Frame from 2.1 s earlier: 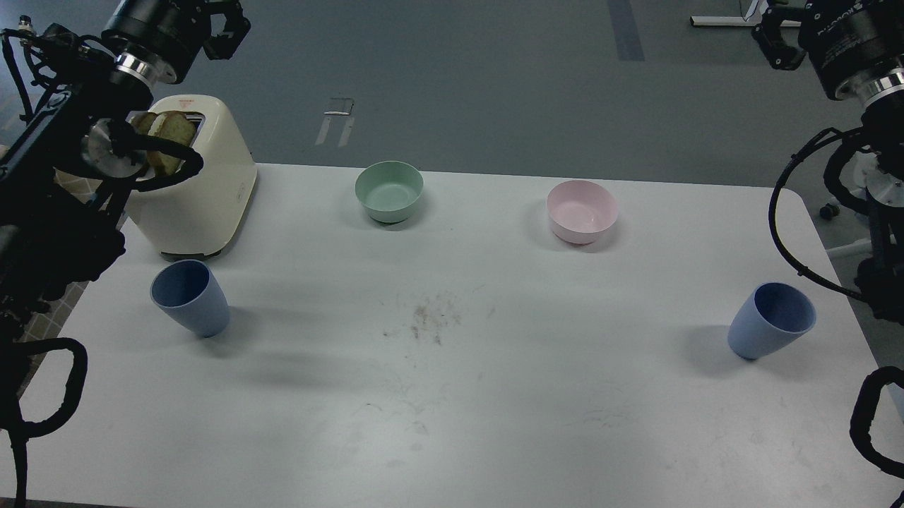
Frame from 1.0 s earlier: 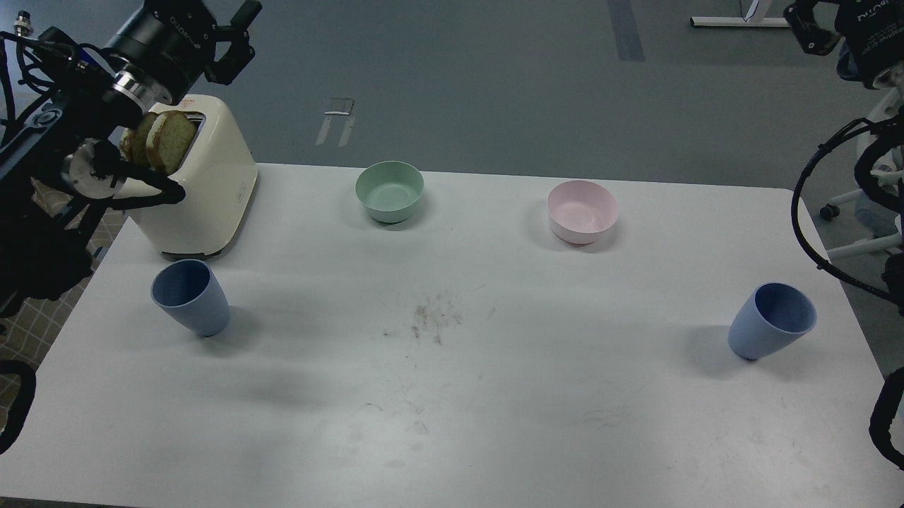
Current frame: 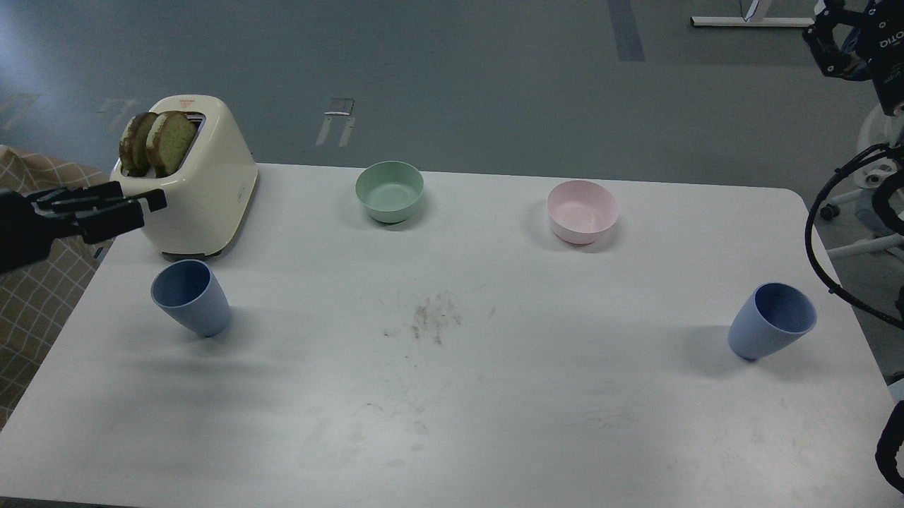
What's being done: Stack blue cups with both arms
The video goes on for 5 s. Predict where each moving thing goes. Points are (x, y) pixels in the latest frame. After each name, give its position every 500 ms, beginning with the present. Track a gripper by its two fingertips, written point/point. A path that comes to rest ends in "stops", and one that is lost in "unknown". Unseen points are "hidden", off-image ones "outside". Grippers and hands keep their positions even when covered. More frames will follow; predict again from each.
blue cup: (191, 296) (191, 296) (191, 296) (192, 296) (195, 288) (219, 240) (405, 247) (473, 308) (475, 317) stops
robot's left gripper: (161, 188)/(121, 182) (176, 256)/(139, 245) (162, 269)/(125, 262) (168, 268)/(162, 267) (162, 268)/(162, 268) (196, 208)/(196, 208) (424, 205)/(424, 205) (473, 278)/(473, 278) (479, 297)/(466, 271) (478, 278)/(452, 237) (403, 57)/(373, 73)

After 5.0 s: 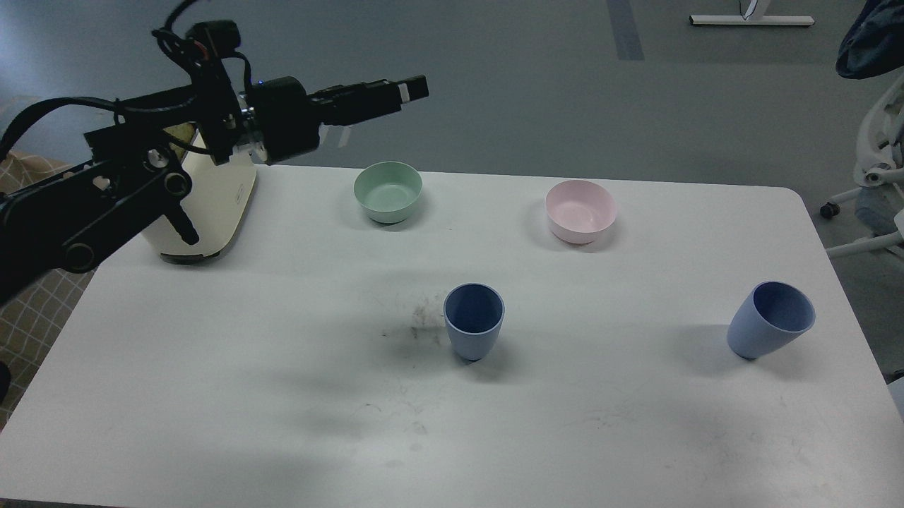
blue cup: (771, 320) (771, 320) (771, 320) (771, 320) (769, 320) (770, 311) (775, 281) (720, 197) (541, 145) (464, 232) (490, 266)
robot's left gripper: (399, 52)/(370, 71) outside outside/(137, 3) outside/(146, 5) outside/(151, 6) outside/(151, 2) outside outside outside outside outside
robot's right gripper: outside (879, 130)/outside (829, 245)/(886, 250) (809, 280)/(862, 283) (787, 297)/(829, 296) (790, 309)/(804, 308) (794, 294)/(794, 294) (758, 181)/(758, 181) (545, 137)/(545, 137) (482, 220)/(482, 220) (510, 254)/(510, 254)

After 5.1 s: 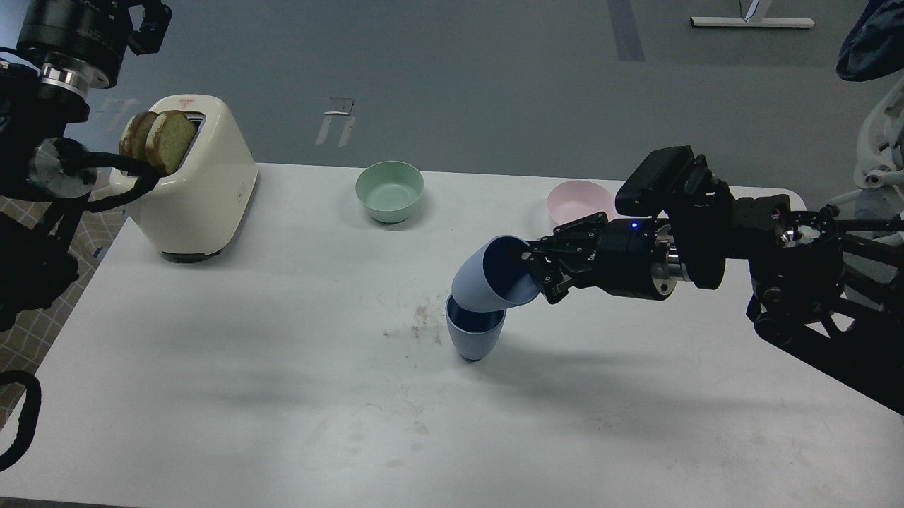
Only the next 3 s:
blue cup: (496, 274) (494, 286) (490, 290) (481, 299) (472, 300) stops
robot's right gripper: (515, 257)/(515, 257) (516, 266)/(516, 266) (503, 271)/(509, 265) (498, 277)/(509, 265) (491, 237)/(536, 205) outside outside

